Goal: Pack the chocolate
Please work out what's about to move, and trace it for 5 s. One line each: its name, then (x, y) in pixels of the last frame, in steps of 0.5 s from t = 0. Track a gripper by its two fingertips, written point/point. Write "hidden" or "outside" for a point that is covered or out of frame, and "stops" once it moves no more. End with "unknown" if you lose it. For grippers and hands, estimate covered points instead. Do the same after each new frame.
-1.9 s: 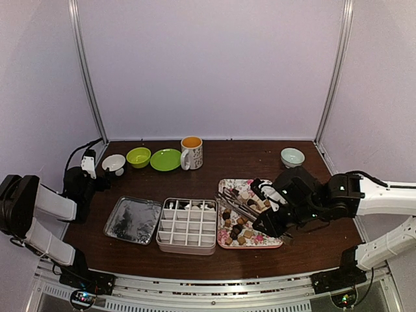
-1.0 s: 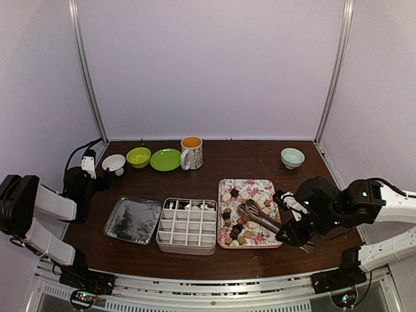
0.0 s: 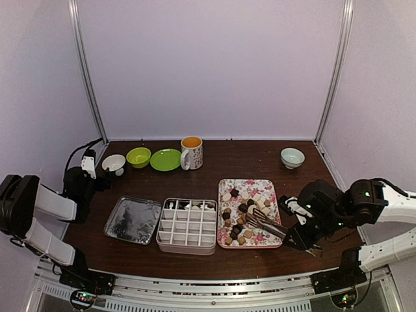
metal tongs: (280, 229) (282, 231) (284, 235) (282, 234) (279, 234) (277, 234) (276, 233) (274, 229) (259, 222) (243, 223) (239, 223)
white chocolate piece: (252, 225) (252, 225) (252, 225) (252, 225) (252, 225) (252, 225) (253, 223) (250, 215) (230, 208) (213, 210) (209, 210)
robot's right gripper: (284, 243)/(290, 238) (285, 243)/(291, 238) (288, 247)/(295, 242) (283, 246)/(291, 240) (280, 245)/(289, 239) (279, 245)/(288, 240) (277, 245)/(285, 241) (279, 237)/(285, 234) (257, 230)/(263, 228) (245, 233)/(251, 230) (239, 233)/(247, 229)

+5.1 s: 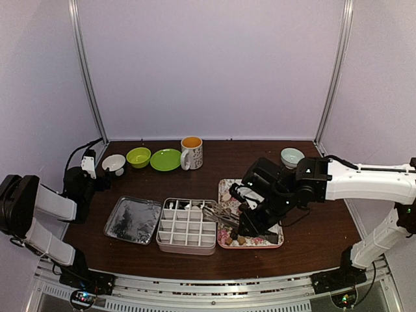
metal tongs: (238, 222) (237, 217) (257, 222) (277, 227) (275, 226) (272, 224) (270, 225) (268, 226) (264, 222) (251, 215) (231, 220)
brown chocolate piece: hidden hidden hidden (244, 218) (244, 218) (244, 218) (244, 217) (244, 217) (238, 212) (220, 204) (199, 210)
robot's right gripper: (239, 234)/(247, 229) (238, 228)/(247, 223) (270, 228)/(278, 223) (281, 238)/(288, 232) (278, 238)/(285, 232) (276, 234)/(284, 228) (274, 235)/(281, 229) (271, 236)/(278, 230) (268, 228)/(273, 224) (252, 222)/(256, 218) (233, 229)/(237, 226)

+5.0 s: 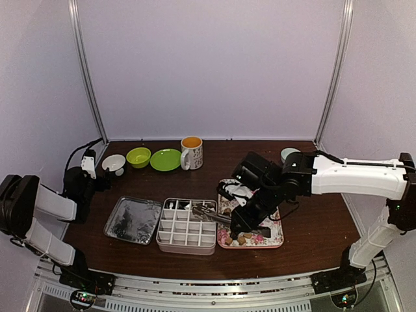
metal tongs: (229, 220) (226, 218) (239, 214) (252, 210) (260, 210) (262, 215) (263, 218) (263, 215) (258, 210) (235, 211) (217, 216)
dark chocolate piece: hidden hidden hidden hidden (243, 208) (243, 208) (243, 207) (242, 202) (235, 195) (204, 195) (184, 201)
robot's right gripper: (232, 229)/(237, 225) (227, 228)/(233, 224) (234, 217)/(240, 213) (257, 220)/(264, 216) (260, 220)/(268, 216) (263, 225)/(272, 221) (263, 227)/(272, 222) (263, 226)/(270, 222) (260, 216)/(266, 213) (234, 218)/(240, 215) (216, 228)/(222, 224)

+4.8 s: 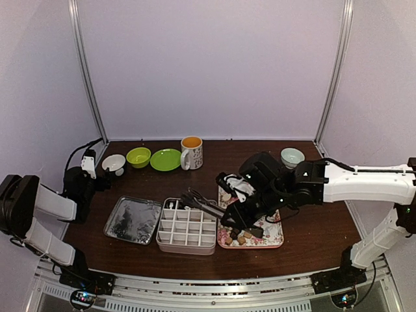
metal tongs: (220, 213) (211, 222) (210, 219) (214, 212) (222, 203) (246, 202) (267, 202) (277, 205) (283, 214) (287, 227) (288, 229)
dark chocolate piece: (187, 198) (179, 208) (182, 217) stops
robot's right gripper: (221, 223)/(227, 220) (212, 230)/(218, 226) (211, 231)/(220, 224) (215, 225)/(223, 218) (222, 211)/(230, 205) (248, 207)/(256, 202) (268, 215)/(277, 211) (277, 217)/(285, 213) (282, 221)/(291, 217) (290, 239)/(298, 235) (288, 241)/(297, 238)

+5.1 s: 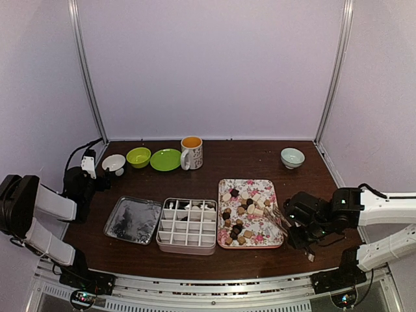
metal tongs: (288, 229) (287, 224) (287, 219) (283, 213) (261, 207) (225, 213) (201, 224) (201, 221) (209, 213) (217, 205) (235, 203)
tan square chocolate piece: (268, 210) (267, 205) (266, 201) (261, 196) (235, 188) (194, 197) (171, 210) (168, 211) hidden hidden hidden
robot's right gripper: (288, 241)/(297, 237) (287, 237)/(296, 233) (286, 233)/(292, 230) (285, 220)/(291, 218) (263, 216)/(268, 214) (221, 224)/(226, 221) (203, 233)/(208, 229) (198, 231)/(205, 225) (199, 227)/(206, 222) (206, 213)/(214, 207) (236, 213)/(244, 208)

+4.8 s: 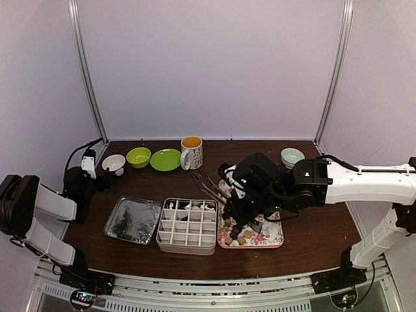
metal tongs: (226, 201) (252, 207) (277, 213) (284, 213) (282, 213) (280, 215) (280, 217) (283, 218) (280, 218) (279, 209) (277, 211)
robot's right gripper: (225, 210)/(233, 206) (252, 222)/(260, 218) (278, 223)/(285, 221) (284, 222)/(291, 220) (279, 219)/(286, 218) (277, 222)/(284, 221) (278, 225)/(285, 224) (280, 226)/(289, 225) (277, 226)/(285, 224) (276, 216)/(284, 214) (275, 220)/(284, 218)

